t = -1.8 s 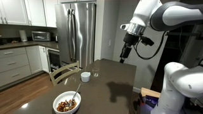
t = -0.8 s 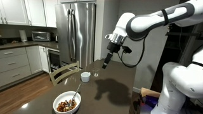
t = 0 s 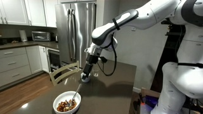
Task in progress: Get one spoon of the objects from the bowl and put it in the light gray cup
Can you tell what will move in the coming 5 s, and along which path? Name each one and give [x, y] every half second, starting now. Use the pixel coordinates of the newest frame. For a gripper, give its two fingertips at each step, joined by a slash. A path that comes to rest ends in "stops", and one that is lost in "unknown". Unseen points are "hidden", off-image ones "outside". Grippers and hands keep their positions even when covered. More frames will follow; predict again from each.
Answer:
gripper: [87, 77]/[84, 79] [86, 82]/[83, 83] [86, 83]/[83, 84] [83, 83]/[80, 84] [80, 86]/[77, 87] [80, 90]/[76, 90] [80, 90]/[76, 90] [79, 89]/[76, 89] [80, 92]/[76, 92] [81, 92]/[77, 92] [80, 90]/[75, 90]

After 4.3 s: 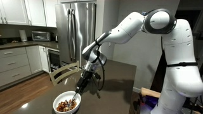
gripper: [81, 92]/[77, 93] [81, 90]/[76, 91] [80, 90]/[74, 89] [80, 90]/[74, 89] [78, 91]/[74, 90] [78, 91]/[75, 91] [79, 91]/[76, 91] [77, 91]/[77, 91] [77, 90]/[76, 90] [76, 87]/[76, 87] [79, 84]/[78, 84]

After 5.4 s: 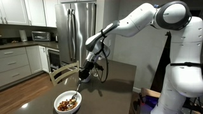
metal spoon: [76, 91] [76, 93] [76, 93] [76, 94] [74, 97] [73, 97] [72, 94] [71, 91] [73, 86] [74, 81] [76, 76]
small portion of nuts: [71, 104] [72, 104] [72, 104] [72, 105] [70, 107] [69, 108] [67, 105] [65, 102] [67, 95] [68, 89] [70, 83]
gripper: [80, 84]/[79, 84] [79, 85]/[78, 85] [79, 86]/[78, 86] [78, 86]/[78, 86] [77, 89]/[76, 89] [76, 91]/[75, 91] [77, 90]/[76, 90] [75, 84]/[75, 84] [76, 81]/[75, 81] [78, 75]/[78, 75] [81, 70]/[80, 70]

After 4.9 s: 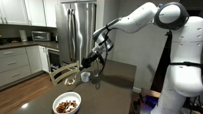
metal spoon: [75, 76] [79, 74] [83, 72] [86, 70] [86, 70] [86, 70] [86, 69] [87, 67] [89, 67] [90, 69] [89, 70]
small portion of nuts: [69, 84] [74, 81] [78, 78] [81, 76] [81, 76] [82, 76] [82, 75] [83, 73] [85, 73] [87, 75] [86, 76]
gripper: [80, 71]/[80, 70] [84, 68]/[84, 68] [88, 67]/[88, 67] [89, 65]/[89, 65] [90, 65]/[89, 65] [90, 66]/[89, 65] [90, 65]/[90, 65] [90, 63]/[90, 63] [92, 64]/[92, 63] [93, 65]/[93, 65] [91, 66]/[91, 66]

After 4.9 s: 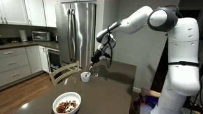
metal spoon: [89, 70] [88, 70] [88, 70] [88, 70] [87, 69] [86, 67] [81, 68] [75, 70] [73, 81] [72, 93] [72, 100]
gripper: [92, 66]/[91, 66] [90, 66]/[90, 66] [90, 65]/[90, 65] [90, 65]/[89, 65] [90, 64]/[90, 64] [89, 61]/[89, 61] [85, 59]/[85, 58] [79, 63]/[79, 63] [78, 74]/[78, 74] [76, 82]/[76, 82] [77, 90]/[77, 90]

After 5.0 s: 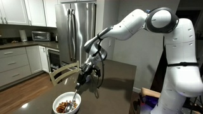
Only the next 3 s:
gripper: [77, 90]/[77, 90] [78, 92]/[78, 92] [79, 89]/[76, 87] [83, 81]/[80, 82] [86, 71]/[82, 74] [90, 60]/[86, 64] [96, 58]/[93, 61]

